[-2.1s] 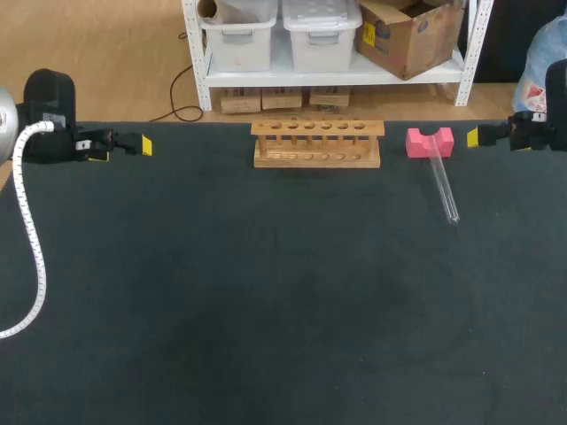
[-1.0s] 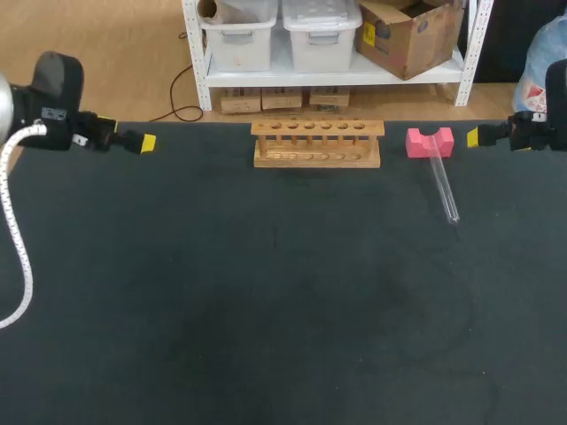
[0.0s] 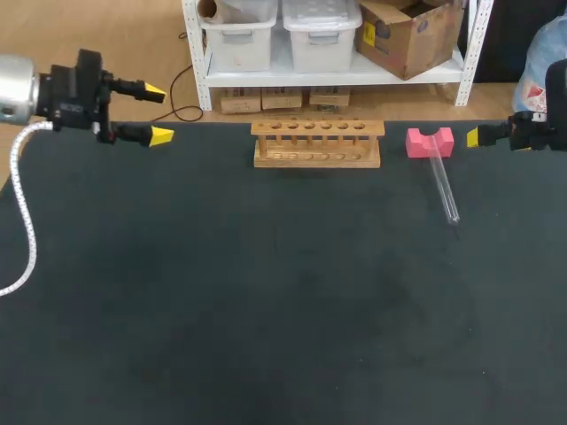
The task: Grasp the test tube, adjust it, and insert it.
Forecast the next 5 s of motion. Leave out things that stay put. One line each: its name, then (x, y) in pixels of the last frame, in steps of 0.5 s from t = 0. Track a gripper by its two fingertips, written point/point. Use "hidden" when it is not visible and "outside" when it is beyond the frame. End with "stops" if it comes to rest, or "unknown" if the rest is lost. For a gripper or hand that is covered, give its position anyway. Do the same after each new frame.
robot's left gripper: (164, 99)/(169, 134) (190, 102)/(193, 132) stops
robot's right gripper: (472, 141)/(512, 144) (472, 141)/(512, 144) (473, 139)/(513, 140) (459, 121)/(503, 120) (441, 138)/(488, 130) (433, 155)/(482, 149) (422, 166)/(472, 160) (419, 170)/(469, 165) (416, 173)/(464, 166) (413, 173)/(460, 168) (415, 175)/(460, 170)

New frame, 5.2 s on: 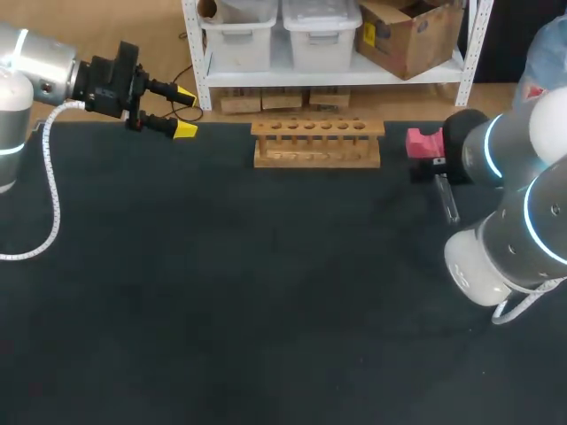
clear glass test tube: (443, 180) (443, 180) (443, 180) (446, 180) (451, 176) (439, 162) (418, 151) (371, 148) (348, 151) (341, 154) (339, 158)
robot's right gripper: (417, 176)/(461, 172) (427, 176)/(453, 173) (433, 175)/(450, 173) (437, 176)/(447, 174) (443, 171)/(454, 170) (445, 155)/(457, 156) (413, 142)/(425, 143) (363, 140)/(375, 140) (340, 148)/(352, 147) (337, 153)/(348, 152) (335, 155)/(346, 154)

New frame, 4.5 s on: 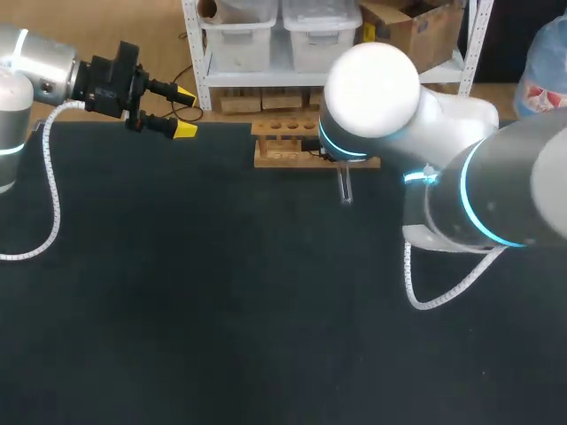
clear glass test tube: (341, 154) (339, 158) (338, 160) (338, 159) (341, 151) (353, 113) (356, 79) (356, 57) (356, 53) (354, 57) (353, 61)
robot's right gripper: (337, 153)/(348, 152) (335, 155)/(346, 154) (332, 158)/(343, 157) (333, 160)/(344, 159) (334, 152)/(345, 151) (345, 105)/(357, 105) (347, 76)/(359, 77) (348, 54)/(361, 56) (348, 53)/(359, 55) (344, 57)/(355, 58) (346, 58)/(357, 59)

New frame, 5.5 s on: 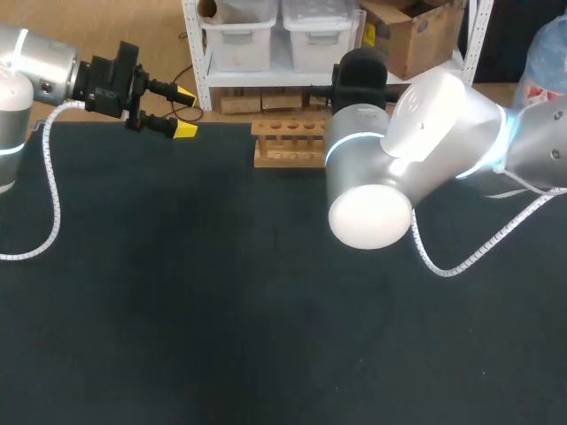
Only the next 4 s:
clear glass test tube: (352, 65) (352, 71) (353, 77) (351, 88) (349, 96) (348, 100) stops
robot's right gripper: (347, 60)/(358, 61) (347, 65)/(359, 66) (348, 71)/(359, 72) (347, 82)/(358, 83) (345, 91)/(356, 92) (343, 96)/(354, 98) (344, 100)/(355, 101) (331, 97)/(366, 101) (322, 100)/(370, 100)

